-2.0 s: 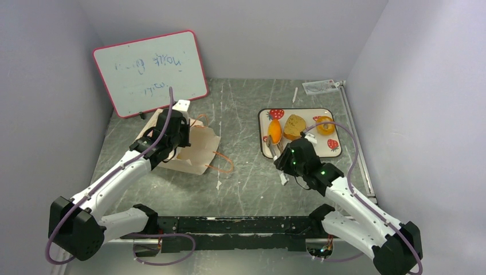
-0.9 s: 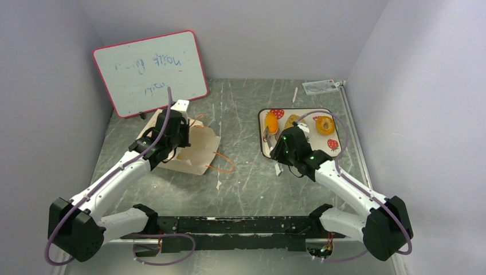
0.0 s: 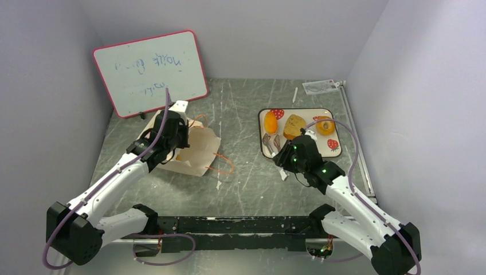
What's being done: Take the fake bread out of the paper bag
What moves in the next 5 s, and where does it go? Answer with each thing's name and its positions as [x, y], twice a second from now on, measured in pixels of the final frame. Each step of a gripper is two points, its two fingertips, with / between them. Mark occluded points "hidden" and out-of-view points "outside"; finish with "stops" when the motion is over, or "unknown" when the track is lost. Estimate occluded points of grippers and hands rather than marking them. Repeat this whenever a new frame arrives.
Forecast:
paper bag with orange handles: [182, 145] [182, 147] [182, 149] [185, 150] [188, 152] [189, 155] [190, 158] [190, 160] stops
metal tongs with white handle: [276, 157] [263, 161] [250, 166] [231, 169] [212, 171] [207, 164] [204, 162] [206, 167] [210, 179] [212, 184] [212, 185]
golden fake bagel: [176, 155] hidden hidden hidden [184, 161] [182, 165] [183, 170] [184, 172] stops
robot's left gripper: [188, 135]/[189, 136] [191, 142]/[191, 142] [193, 143]/[194, 143] [195, 144]/[196, 144] [196, 143]/[196, 144] [195, 146]/[195, 146] [195, 152]/[196, 152] stops
robot's right gripper: [275, 158]/[282, 161] [274, 161]/[280, 163] [252, 169]/[258, 168] [231, 179]/[237, 176] [215, 177]/[222, 174] [206, 168]/[213, 169] [202, 160]/[208, 162] [202, 162]/[207, 165] [214, 182]/[220, 185] [212, 184]/[217, 188] [213, 186]/[217, 191]

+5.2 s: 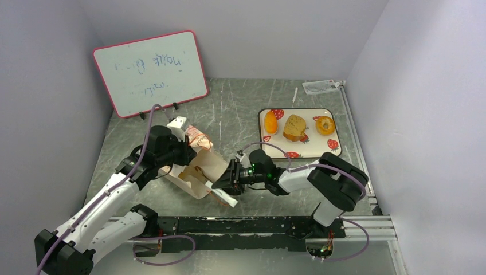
metal tongs with white handle: [212, 186] [210, 186] [209, 187] [207, 190] [205, 193] [205, 197] [203, 199] [197, 197] [201, 192] [212, 187] [209, 188]
robot's left gripper: [196, 153]/[197, 153] [197, 152]/[197, 153] [198, 152]/[198, 152] [198, 152]/[199, 152] [198, 152]/[198, 152] [198, 154]/[198, 154] [199, 156]/[200, 156] [200, 156]/[200, 156] [198, 152]/[198, 152] [200, 147]/[200, 147] [203, 146]/[203, 146]
robot's right gripper: [212, 186]/[216, 192] [208, 186]/[213, 191] [208, 187]/[212, 193] [200, 189]/[205, 195] [202, 193]/[207, 199] [204, 196]/[209, 202] [200, 201]/[206, 207] [194, 198]/[199, 204] [201, 191]/[207, 195] [212, 188]/[218, 191] [210, 192]/[215, 193]

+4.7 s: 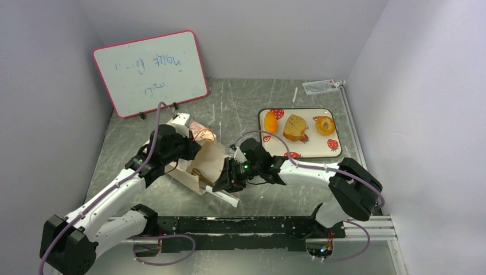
paper bag with orange handles: [191, 157] [193, 154] [193, 151] [193, 148] [192, 148] [190, 150] [187, 151] [185, 150] [182, 147] stops
metal tongs with white handle: [213, 188] [207, 188] [202, 187] [201, 185] [205, 183] [214, 183] [223, 183] [236, 173] [252, 155] [269, 135] [290, 129]
golden fake bagel: hidden hidden hidden hidden hidden hidden [212, 149] [227, 138] [255, 119] [281, 106] [303, 109]
robot's left gripper: [201, 146]/[201, 146] [205, 145]/[206, 145] [205, 146]/[206, 146] [206, 147]/[206, 147] [205, 148]/[205, 148] [200, 144]/[201, 144] [197, 142]/[197, 142] [191, 136]/[192, 136] [191, 135]/[191, 135] stops
robot's right gripper: [213, 190]/[218, 192] [207, 191]/[211, 192] [200, 188]/[206, 192] [199, 185]/[203, 191] [199, 183]/[201, 186] [204, 185]/[206, 187] [219, 186]/[220, 188] [237, 185]/[239, 186] [252, 169]/[254, 170] [272, 132]/[273, 134] [290, 129]/[290, 132]

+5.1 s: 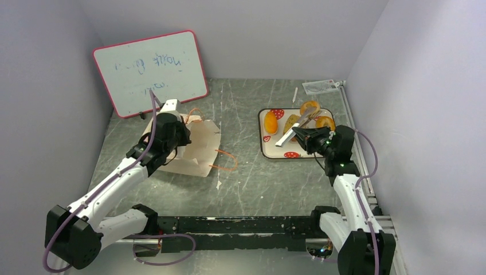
metal tongs with white handle: [295, 127] [303, 127] [301, 134] [296, 139] [286, 144] [286, 143] [286, 143] [286, 143] [286, 143] [286, 144] [289, 148]
golden fake bagel: [310, 110] [321, 113] [317, 123] stops
robot's right gripper: [294, 130]/[294, 132] [301, 130]/[301, 133] [299, 136]/[299, 139] [299, 135]/[299, 144] [300, 136]/[299, 145] [286, 139]/[289, 148] [278, 147]/[282, 155] [275, 145]/[278, 152] [273, 147]/[274, 149] [276, 148]/[277, 149] [279, 151]/[280, 152]

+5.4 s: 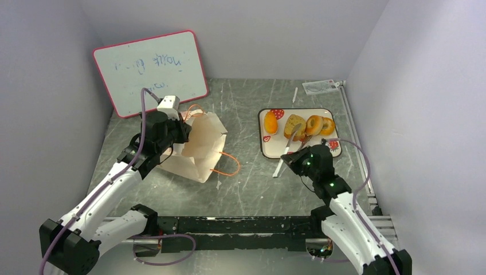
metal tongs with white handle: [291, 150] [270, 159] [244, 167] [224, 179] [213, 178] [210, 177] stops
robot's left gripper: [190, 126]/[191, 126] [191, 132]/[191, 132] [193, 136]/[193, 136] [197, 138]/[197, 138] [199, 137]/[199, 138] [199, 147]/[200, 147] stops
robot's right gripper: [283, 156]/[283, 157] [277, 163]/[277, 163] [243, 175]/[244, 175] [226, 194]/[227, 194] [216, 189]/[216, 189] [212, 181]/[216, 178] [207, 165]/[228, 155] [214, 170]/[229, 161] [212, 183]/[226, 173] [203, 185]/[216, 174] [203, 181]/[216, 171]

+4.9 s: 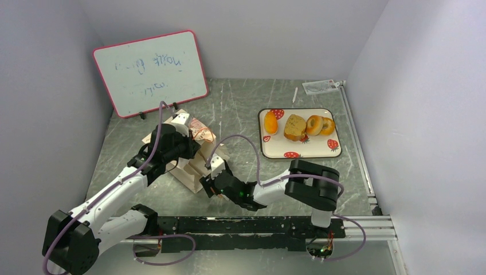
metal tongs with white handle: [207, 175] [208, 176] [208, 175] [208, 171] [205, 167] [203, 160] [199, 156] [194, 153] stops
robot's right gripper: [203, 182]/[216, 171] [204, 181]/[213, 173] [205, 180]/[211, 175] [205, 173]/[210, 171] [203, 167]/[208, 168] [203, 160]/[205, 164] [200, 155]/[202, 161] [196, 152]/[199, 158] [192, 151]/[196, 157] [190, 151]/[194, 159] [189, 154]/[189, 155]

